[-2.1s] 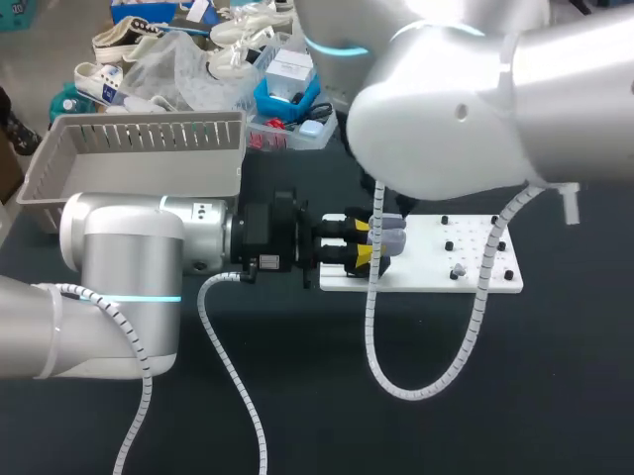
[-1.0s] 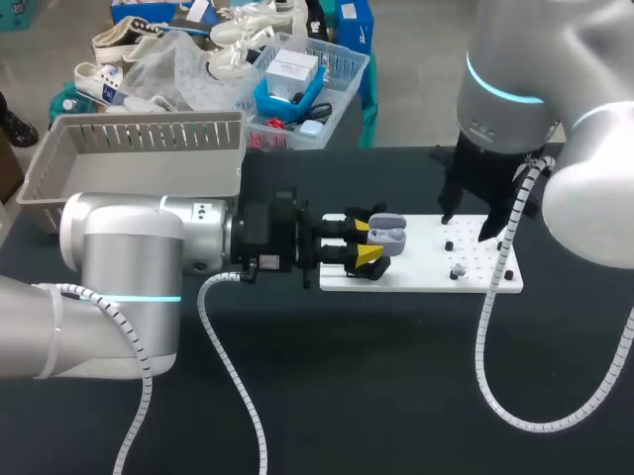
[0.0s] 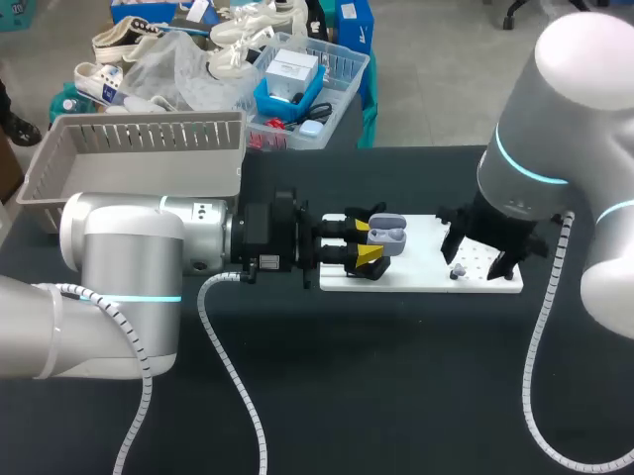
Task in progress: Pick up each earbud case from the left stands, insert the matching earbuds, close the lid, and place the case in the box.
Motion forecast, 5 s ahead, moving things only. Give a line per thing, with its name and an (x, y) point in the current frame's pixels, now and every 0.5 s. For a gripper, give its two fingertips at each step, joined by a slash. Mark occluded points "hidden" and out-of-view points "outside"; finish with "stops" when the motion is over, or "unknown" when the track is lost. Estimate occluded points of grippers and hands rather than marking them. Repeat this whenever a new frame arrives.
lavender earbud: (459, 270) (459, 270) (459, 270) (459, 270) (459, 270) (460, 266) (465, 248) (463, 228) (435, 203) (401, 206) (386, 213)
robot's right gripper: (457, 262)/(489, 274) (454, 268)/(482, 277) (452, 267)/(476, 275) (453, 270)/(470, 276) (455, 271)/(469, 276) (456, 272)/(464, 275) (464, 254)/(473, 257) (465, 230)/(474, 234) (432, 204)/(443, 207) (390, 204)/(401, 206) (386, 213)/(397, 214)

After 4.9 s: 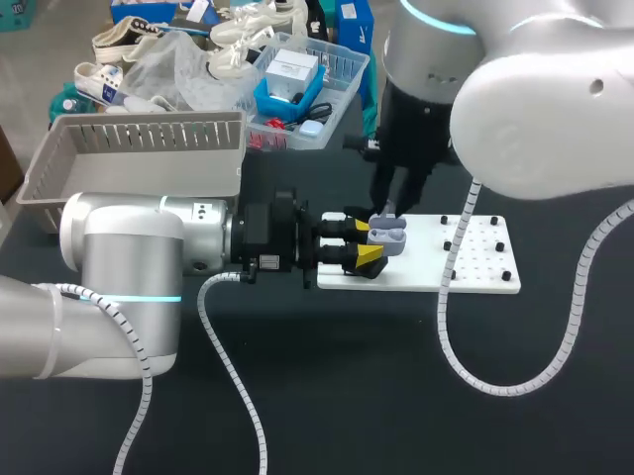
lavender earbud: (386, 211) (384, 221) (386, 222) (384, 222) (383, 224) (382, 226) (381, 229) (381, 230) stops
robot's right gripper: (386, 211)/(397, 213) (382, 219)/(393, 221) (385, 221)/(395, 222) (384, 225)/(394, 226) (380, 223)/(391, 224) (379, 225)/(389, 226) (379, 227)/(389, 228) (379, 232)/(389, 232) (368, 230)/(393, 231) (378, 207)/(422, 216) (390, 199)/(450, 218)

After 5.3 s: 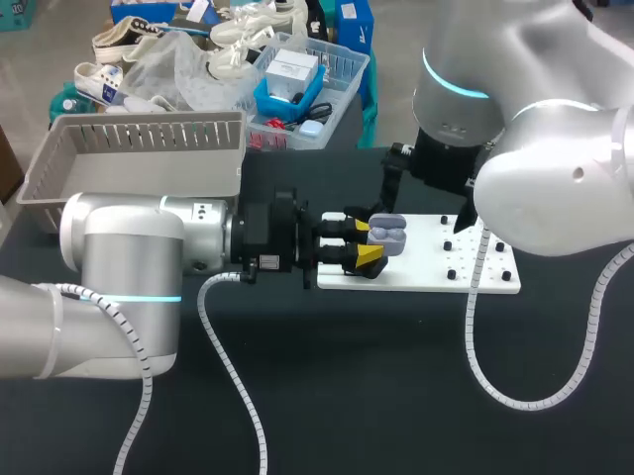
robot's right gripper: (396, 211)/(457, 229) (399, 219)/(463, 236) (404, 221)/(463, 237) (395, 201)/(459, 221) (393, 211)/(459, 217) (372, 218)/(440, 213) (373, 212)/(440, 215) (374, 212)/(441, 215) (384, 193)/(445, 180) (373, 203)/(416, 169) (360, 213)/(407, 180)

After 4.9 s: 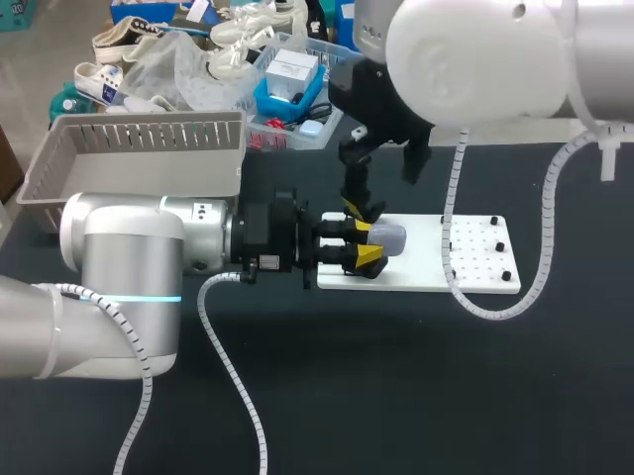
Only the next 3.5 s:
lavender earbud case: (386, 239) (386, 239) (386, 239) (381, 233) (344, 201) (274, 177) (230, 174) (185, 172)
robot's left gripper: (379, 236)/(381, 249) (379, 236)/(381, 249) (379, 236)/(381, 249) (379, 236)/(381, 249) (339, 197)/(342, 210) (257, 173)/(263, 184) (186, 165)/(194, 174) (164, 169)/(174, 174)
robot's right gripper: (362, 213)/(408, 180) (356, 211)/(403, 178) (385, 213)/(406, 166) (409, 206)/(432, 156) (412, 195)/(451, 156) stops

